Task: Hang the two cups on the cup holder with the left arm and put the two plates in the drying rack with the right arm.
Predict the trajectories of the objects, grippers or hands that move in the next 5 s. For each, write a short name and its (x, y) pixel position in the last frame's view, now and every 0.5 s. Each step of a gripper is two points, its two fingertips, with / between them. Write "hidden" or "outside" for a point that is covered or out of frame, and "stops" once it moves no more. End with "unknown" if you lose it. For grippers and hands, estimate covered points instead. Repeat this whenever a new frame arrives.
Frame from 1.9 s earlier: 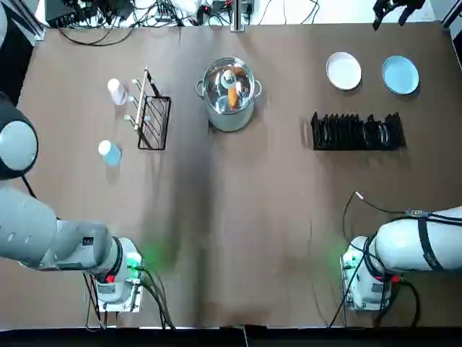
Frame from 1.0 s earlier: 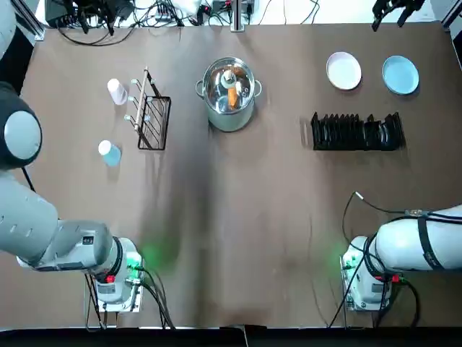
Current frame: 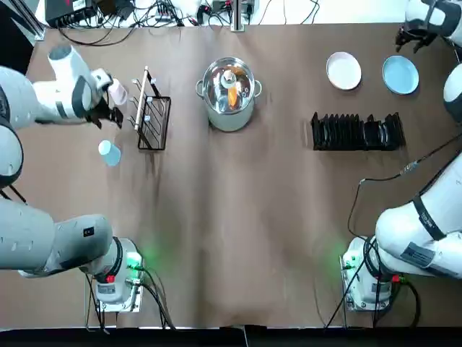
light blue cup: (110, 153) (108, 153) (107, 154) (106, 154) (105, 154) (100, 138) (98, 114) (108, 104) (117, 94) (125, 91) (128, 93)
light blue plate: (401, 75) (401, 75) (401, 75) (400, 76) (395, 77) (392, 70) (393, 68) (397, 85) (401, 103) (400, 115) (396, 119)
left gripper: (100, 129)/(121, 128) (97, 136)/(117, 135) (94, 143)/(114, 142) (92, 149)/(111, 149) (93, 150)/(110, 151) (90, 137)/(106, 136) (89, 115)/(105, 111) (100, 107)/(114, 98) (111, 98)/(123, 85) (120, 97)/(130, 82) (123, 99)/(133, 85)
right gripper: (397, 51)/(414, 53) (402, 64)/(416, 66) (406, 76)/(417, 80) (410, 85)/(418, 90) (408, 83)/(413, 85) (408, 70)/(411, 72) (410, 61)/(413, 63) (411, 72)/(414, 73) (412, 82)/(415, 83) (409, 92)/(412, 93) (403, 98)/(406, 98)

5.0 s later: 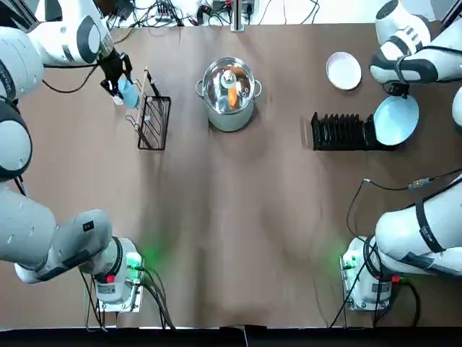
light blue cup: (128, 93) (130, 97) (135, 105) stops
white cup: (118, 92) (118, 92) (118, 92) (118, 92) (118, 92) (118, 92) (117, 92) (115, 91) (115, 87) (117, 78) (119, 69)
light blue plate: (396, 119) (390, 120) (386, 121) (388, 125) stops
white plate: (344, 71) (344, 71) (344, 71) (344, 71) (344, 71) (344, 71) (344, 71) (344, 70) (349, 70) (360, 71) (371, 72)
left gripper: (123, 99)/(133, 85) (125, 103)/(136, 87) (123, 103)/(137, 83) (109, 79)/(126, 60) (104, 80)/(122, 68) (101, 82)/(119, 79) (101, 84)/(119, 87) (104, 86)/(119, 88) (106, 85)/(120, 85) (109, 78)/(122, 72) (111, 72)/(124, 60)
right gripper: (403, 98)/(406, 98) (398, 99)/(401, 99) (394, 100)/(398, 100) (385, 99)/(392, 100) (372, 89)/(381, 92) (360, 79)/(369, 83) (353, 74)/(361, 79) (355, 75)/(360, 78) (362, 73)/(365, 75) (376, 68)/(378, 69) (389, 63)/(391, 64)

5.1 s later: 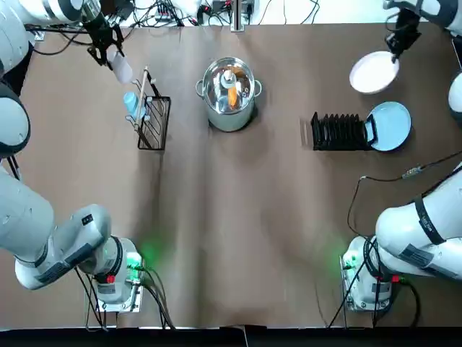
white cup: (120, 67) (127, 75) (131, 80) (133, 83) (135, 86) stops
white plate: (374, 72) (393, 97) (389, 106) (383, 112) (376, 117) (371, 122) (374, 125) stops
left gripper: (112, 70)/(124, 56) (120, 78)/(131, 64) (124, 84)/(134, 70) (124, 81)/(135, 66) (120, 75)/(134, 58) (114, 65)/(132, 49) (99, 41)/(123, 39) (91, 20)/(117, 22) (92, 21)/(118, 22) stops
right gripper: (393, 61)/(395, 62) (406, 78)/(409, 79) (399, 84)/(402, 85) (390, 90)/(393, 90) (379, 96)/(382, 96) (370, 101)/(374, 101) (366, 100)/(377, 101) (362, 77)/(372, 81) (363, 55)/(378, 57) (364, 34)/(385, 34) (365, 19)/(391, 17)

